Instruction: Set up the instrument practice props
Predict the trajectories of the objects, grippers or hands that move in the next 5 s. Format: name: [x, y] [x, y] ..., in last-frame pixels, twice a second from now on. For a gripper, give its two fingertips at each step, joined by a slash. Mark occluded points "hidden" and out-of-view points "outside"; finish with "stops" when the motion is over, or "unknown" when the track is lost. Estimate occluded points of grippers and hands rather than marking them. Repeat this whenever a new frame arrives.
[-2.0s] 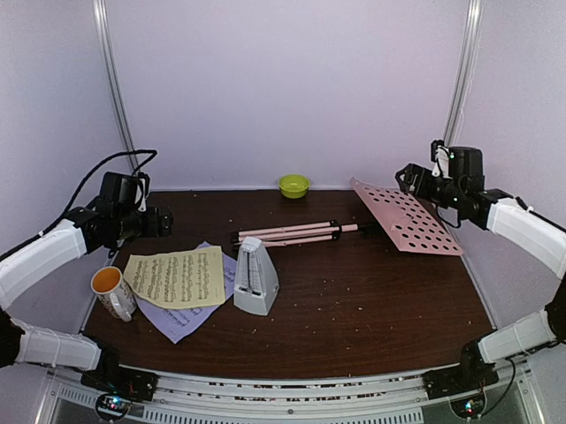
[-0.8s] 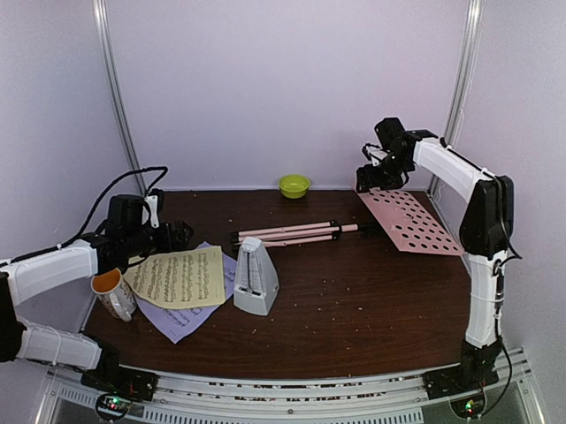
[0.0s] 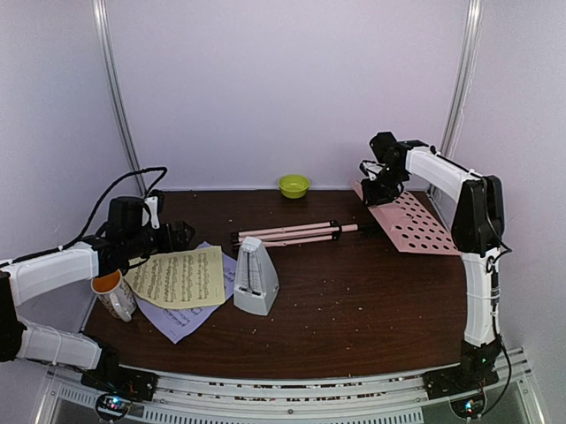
pink music stand: [371, 225] [371, 225] [375, 214] [385, 196] [408, 154] [418, 118] [410, 102] [387, 111] [384, 111] [382, 107] [386, 103]
robot's left gripper: [167, 234]/[194, 231] [167, 234]/[194, 231] [167, 235]/[194, 232] [166, 234]/[193, 230] [160, 227]/[188, 224] [160, 218]/[189, 216] [190, 196]/[218, 203] [285, 201]/[310, 221] [317, 203]/[337, 217] [328, 199]/[342, 208] [324, 195]/[343, 202]
robot's right gripper: [365, 206]/[373, 204] [368, 208]/[373, 207] [369, 212]/[370, 212] [376, 200]/[376, 200] [402, 134]/[402, 134] [387, 121]/[387, 121] [391, 109]/[391, 109] [375, 125]/[375, 125] [372, 129]/[372, 129] [369, 129]/[369, 129] [372, 123]/[372, 123]

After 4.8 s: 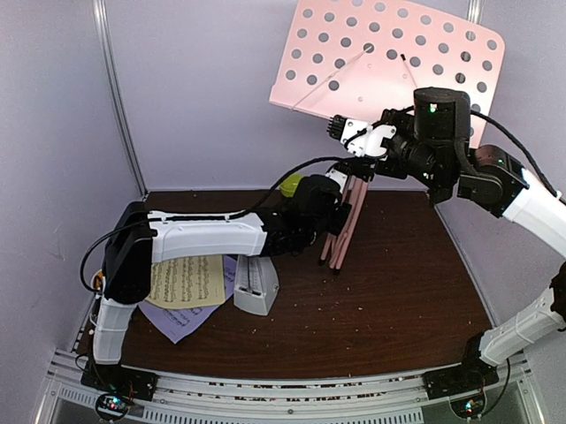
pink music stand: [384, 105] [391, 100] [378, 106] [370, 110] [378, 110] [378, 111] [367, 113] [361, 114] [357, 114] stops
robot's left gripper: [326, 196]/[345, 205] [331, 195]/[340, 198] [336, 207]/[340, 209] [323, 207]/[326, 210] [333, 211]/[337, 213] [333, 214]/[336, 216] [331, 213]/[334, 215] [327, 211]/[331, 213] stops
robot's right gripper: [371, 128]/[371, 127] [373, 121]/[373, 120] [367, 128]/[367, 128] [360, 130]/[360, 129] [358, 131]/[361, 119] [344, 141]/[359, 100] [352, 126]/[387, 79] [344, 216]/[372, 171] [369, 237]/[386, 227] [340, 228]/[354, 221] [333, 222]/[345, 217]

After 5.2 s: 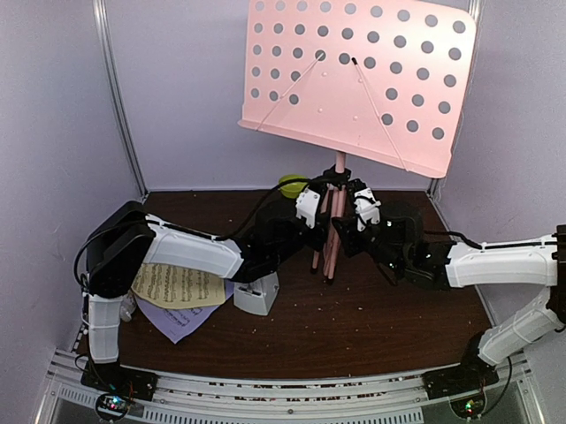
pink music stand: [355, 116] [353, 116] [355, 119] [364, 124] [370, 124] [369, 122] [360, 119] [354, 118] [355, 118] [361, 119] [371, 120]
robot's left gripper: [326, 212]/[329, 214] [325, 212]/[329, 214] [327, 217]/[330, 219] [328, 225]/[331, 228] [326, 227]/[329, 230] [322, 220]/[325, 224] [322, 218]/[325, 221] [310, 213]/[323, 226] [307, 212]/[322, 224] [317, 219]/[321, 223] [325, 224]/[327, 227]
robot's right gripper: [334, 220]/[344, 216] [334, 221]/[338, 220] [344, 229]/[348, 227] [354, 239]/[357, 237] [360, 244]/[363, 242] [357, 237]/[361, 235] [357, 234]/[360, 231] [353, 235]/[357, 232] [350, 229]/[361, 223] [346, 225]/[349, 223] [361, 232]/[365, 230]

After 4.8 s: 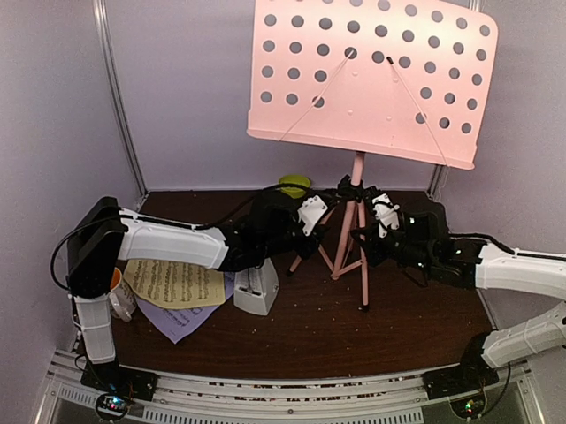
pink music stand: [369, 120] [374, 118] [362, 117] [355, 115] [349, 114] [351, 113] [356, 116] [364, 114] [352, 111] [336, 109] [333, 109]
robot's left gripper: [322, 222]/[325, 225] [326, 219]/[328, 222] [315, 221]/[317, 224] [307, 214]/[316, 226] [306, 200]/[318, 214] [319, 198]/[323, 203] [323, 201]/[326, 204] [326, 192]/[329, 196] [325, 199]/[328, 202] [308, 191]/[310, 194] [304, 193]/[309, 199]
robot's right gripper: [355, 231]/[359, 229] [368, 230]/[371, 228] [355, 231]/[359, 229] [351, 228]/[364, 221] [345, 212]/[358, 205] [344, 213]/[347, 211] [351, 217]/[355, 215] [354, 209]/[358, 207] [349, 213]/[355, 209] [349, 189]/[364, 184] [342, 200]/[356, 194]

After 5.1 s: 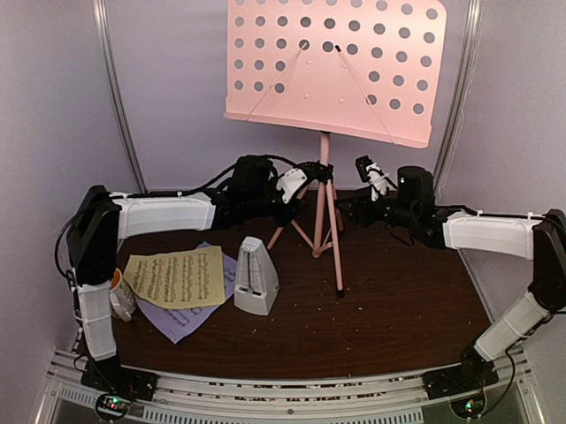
robot's left gripper: [301, 196]/[308, 206] [283, 189]/[296, 206] [267, 205]/[275, 221] [274, 218]/[280, 233] [280, 230]/[286, 245] [287, 235]/[292, 245] [280, 238]/[282, 240] [276, 241]/[277, 244] [272, 235]/[274, 237] stops
robot's right gripper: [336, 202]/[351, 194] [345, 239]/[363, 230] [332, 266]/[350, 257] [330, 265]/[341, 260] [329, 263]/[332, 261] [329, 268]/[332, 266] [335, 273]/[338, 271] [347, 277]/[350, 275] [339, 272]/[343, 271] [336, 265]/[340, 263] [341, 263]/[345, 261]

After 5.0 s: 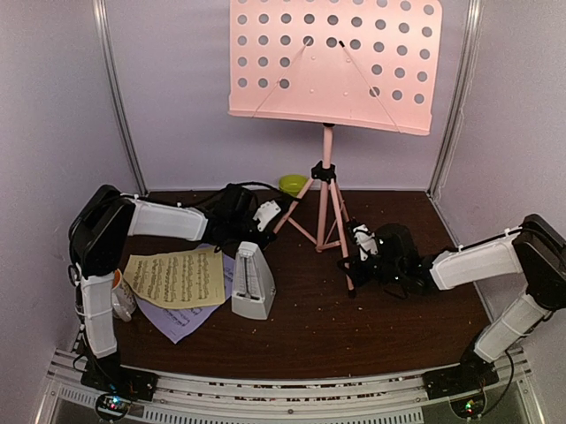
yellow sheet music: [178, 277] [178, 277] [178, 277] [178, 277] [178, 277] [178, 277] [178, 277] [178, 277] [177, 275] [170, 241] [163, 208]
robot's left gripper: [272, 235]/[274, 237] [272, 234]/[275, 237] [262, 225]/[278, 239] [210, 197]/[239, 208] [160, 229]/[195, 221] [146, 288]/[176, 271] [143, 308]/[168, 291] [149, 306]/[168, 291] [152, 297]/[156, 294] [150, 254]/[150, 254] [153, 198]/[153, 198]
robot's right gripper: [341, 263]/[345, 261] [346, 254]/[354, 251] [352, 254]/[373, 250] [362, 229]/[391, 224] [372, 235]/[402, 232] [359, 238]/[387, 234] [350, 247]/[376, 244] [349, 247]/[375, 244] [350, 247]/[375, 244] [355, 236]/[380, 235] [358, 220]/[377, 216]

